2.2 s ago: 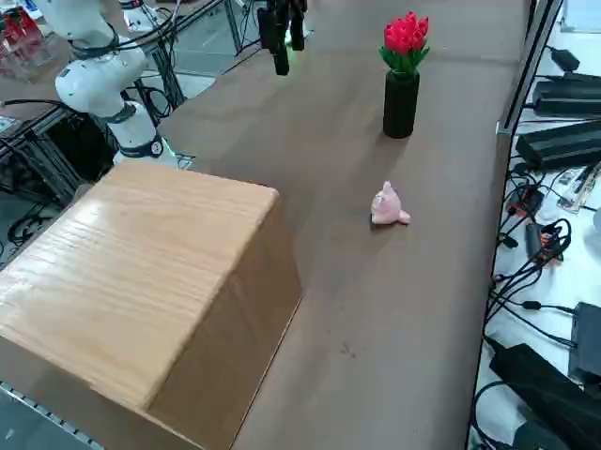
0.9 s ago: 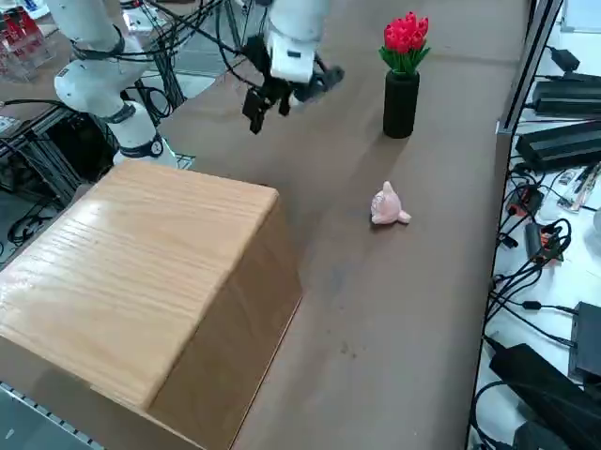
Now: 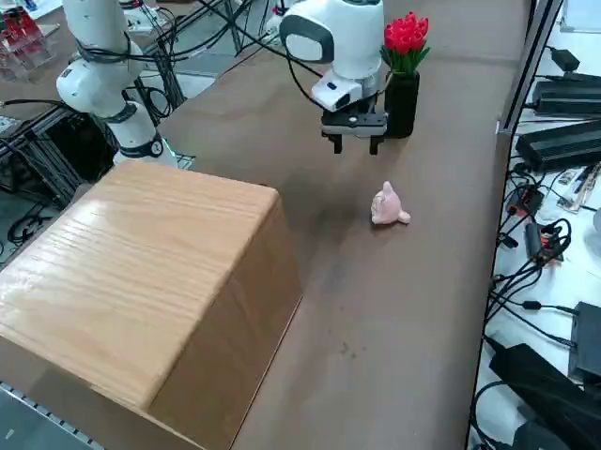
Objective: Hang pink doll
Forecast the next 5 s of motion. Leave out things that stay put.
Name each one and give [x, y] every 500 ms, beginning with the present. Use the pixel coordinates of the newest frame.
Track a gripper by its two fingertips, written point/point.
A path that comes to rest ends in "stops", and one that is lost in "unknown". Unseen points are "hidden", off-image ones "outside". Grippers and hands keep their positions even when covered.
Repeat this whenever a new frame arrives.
pink plush doll: [388, 206] [388, 206] [388, 206] [388, 206] [388, 206] [388, 207] [388, 207] [388, 207] [387, 207] [355, 198] [324, 188]
gripper: [337, 152]/[373, 153] [356, 175]/[390, 178] [366, 180]/[401, 182] [368, 190]/[401, 191] [367, 196]/[400, 197] [369, 198]/[402, 198] [373, 199]/[405, 198] [380, 204]/[395, 204] [383, 204]/[387, 204] [362, 191]/[367, 192] [326, 179]/[331, 180]

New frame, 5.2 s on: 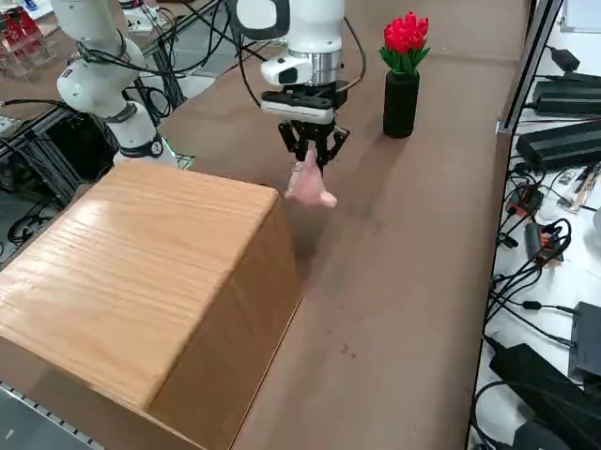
pink plush doll: [308, 184] [295, 192] [286, 196] [282, 193] [283, 200] [284, 206] [285, 210] stops
gripper: [310, 179]/[315, 180] [293, 188]/[298, 189] [288, 193]/[293, 194] [283, 191]/[288, 192] [286, 198]/[291, 199] [283, 203]/[289, 204] [271, 197]/[305, 201] [271, 157]/[312, 156] [276, 109]/[314, 98] [285, 55]/[310, 33] [282, 69]/[296, 46]

